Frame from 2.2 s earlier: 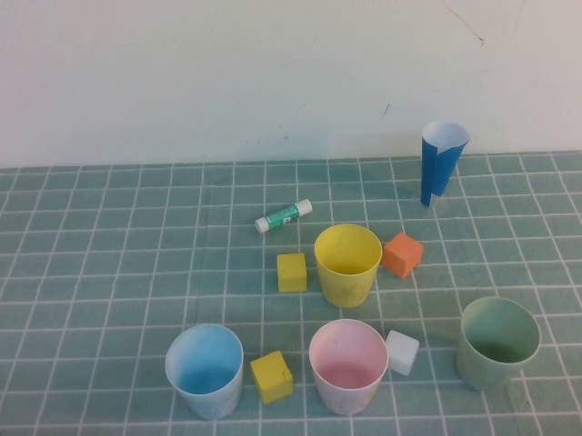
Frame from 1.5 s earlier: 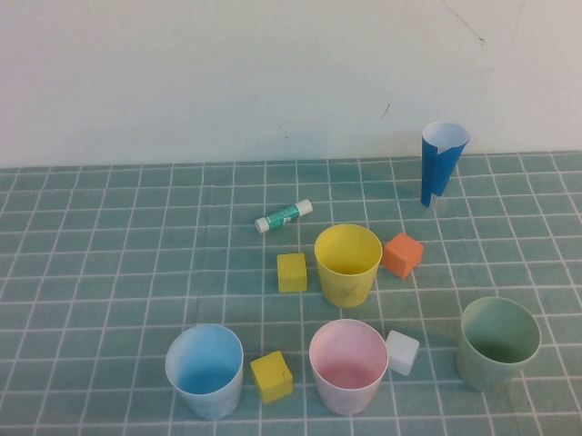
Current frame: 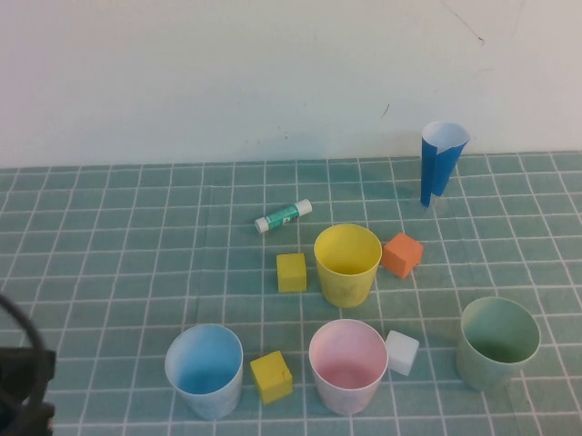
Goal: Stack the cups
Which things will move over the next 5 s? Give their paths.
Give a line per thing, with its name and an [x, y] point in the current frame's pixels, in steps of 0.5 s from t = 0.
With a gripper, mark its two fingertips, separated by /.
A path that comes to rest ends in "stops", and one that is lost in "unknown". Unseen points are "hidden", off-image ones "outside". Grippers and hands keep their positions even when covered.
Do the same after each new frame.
light blue cup: [205, 371] [205, 371] [205, 371] [209, 360] [232, 308] [279, 281] [303, 302] [328, 324] [339, 352] [348, 356] [349, 357]
robot's left gripper: [43, 364]/[43, 364] [140, 340]/[141, 341] [160, 335]/[196, 349] [188, 346]/[189, 347] [194, 298]/[195, 298] [290, 270]/[291, 271] [316, 285]/[317, 286] [316, 302]/[317, 303] [309, 293]/[328, 308] [275, 242]/[275, 242] [188, 335]/[189, 335]
robot's right gripper: outside outside outside outside outside outside outside outside outside outside [573, 263]/[574, 262]

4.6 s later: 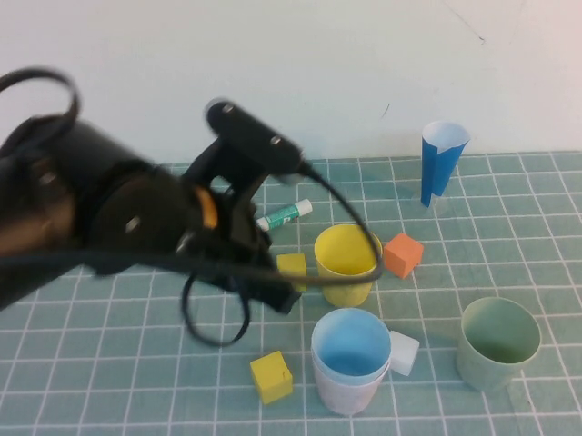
yellow cup: [347, 264] [347, 264] [347, 264] [347, 264] [346, 259] [343, 245] [409, 179] [490, 233] [521, 283] [519, 295] [511, 312]
robot's left gripper: [260, 261]/[261, 261] [172, 343]/[173, 343] [136, 376]/[136, 376] [118, 410]/[118, 410] [113, 417]/[113, 418] [112, 417]/[112, 417] [111, 418]/[111, 418] [111, 418]/[111, 418] [109, 433]/[109, 434] [110, 434]/[110, 434] outside
robot's right gripper: outside [540, 249]/[541, 247] [442, 237]/[443, 235] [361, 222]/[380, 203] [366, 254]/[385, 235] [353, 251]/[354, 251] [402, 92]/[403, 91] [527, 225]/[528, 224] [534, 276]/[535, 274] [546, 274]/[547, 273] [521, 280]/[534, 270]

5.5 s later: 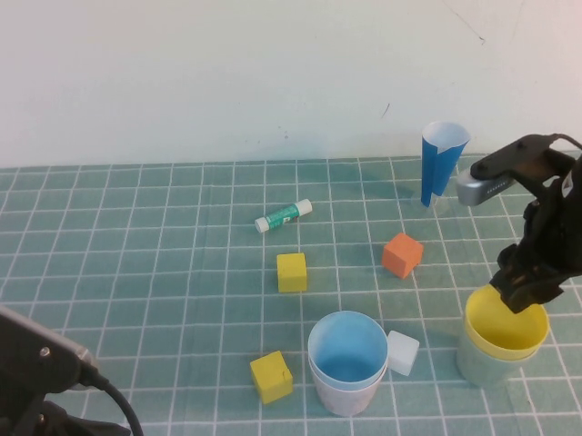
yellow cup: [504, 330] [502, 327] [492, 306] [455, 276] [409, 296] [371, 318] [347, 342] [357, 340] stops
green cup: [497, 343] [497, 338] [484, 317] [439, 287] [399, 309] [368, 330] [347, 352] [355, 350] stops
robot's left gripper: outside outside outside outside outside [116, 434]/[116, 434] [118, 429]/[119, 429] [138, 404]/[138, 404] [118, 385]/[118, 385] stops
robot's right gripper: [511, 303]/[542, 283] [497, 337]/[527, 320] [521, 283]/[524, 282] [437, 276]/[439, 274] [380, 284]/[381, 281] [385, 286]/[387, 284] [385, 278]/[396, 262] [494, 252]/[498, 241] outside outside outside

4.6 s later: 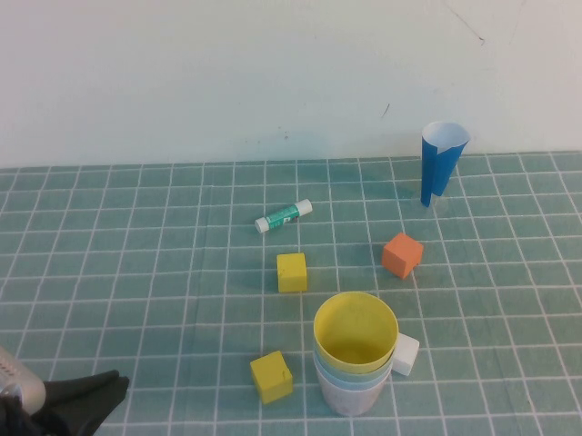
robot's left gripper: [118, 385]/[118, 385] [118, 385]/[118, 385] [118, 385]/[118, 385] [118, 385]/[118, 385] [118, 385]/[118, 385] [118, 385]/[118, 385] [115, 389]/[115, 389] [0, 385]/[0, 385] outside outside outside

